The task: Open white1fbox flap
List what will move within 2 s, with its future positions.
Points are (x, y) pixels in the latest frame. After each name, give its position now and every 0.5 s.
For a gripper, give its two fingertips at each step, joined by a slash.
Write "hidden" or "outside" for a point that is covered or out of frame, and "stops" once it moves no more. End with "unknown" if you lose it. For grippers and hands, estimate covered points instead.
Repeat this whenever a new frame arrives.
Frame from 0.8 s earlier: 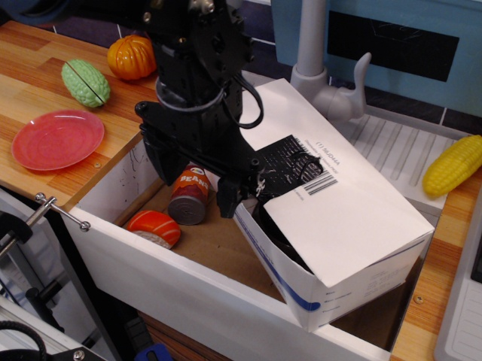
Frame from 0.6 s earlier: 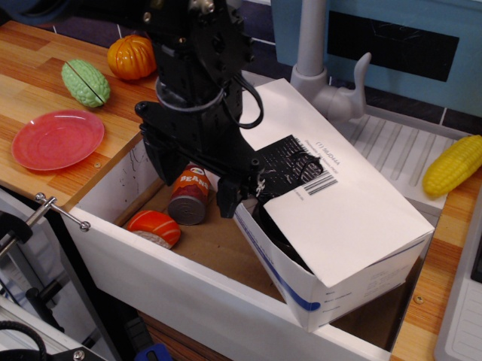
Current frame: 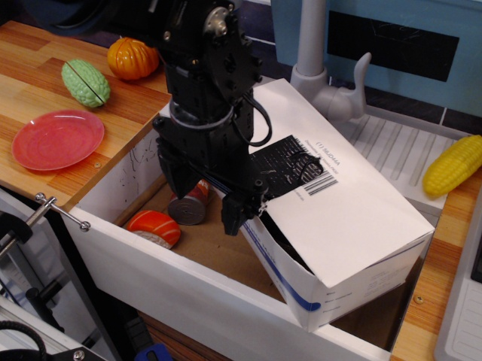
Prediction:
white box flap: (310, 178) (311, 177) (317, 170) (342, 153) (356, 151)
black robot gripper: (181, 198)/(231, 234) (189, 185)/(234, 224) (197, 159)/(236, 200) (222, 109)/(262, 153) (246, 88)/(285, 135)

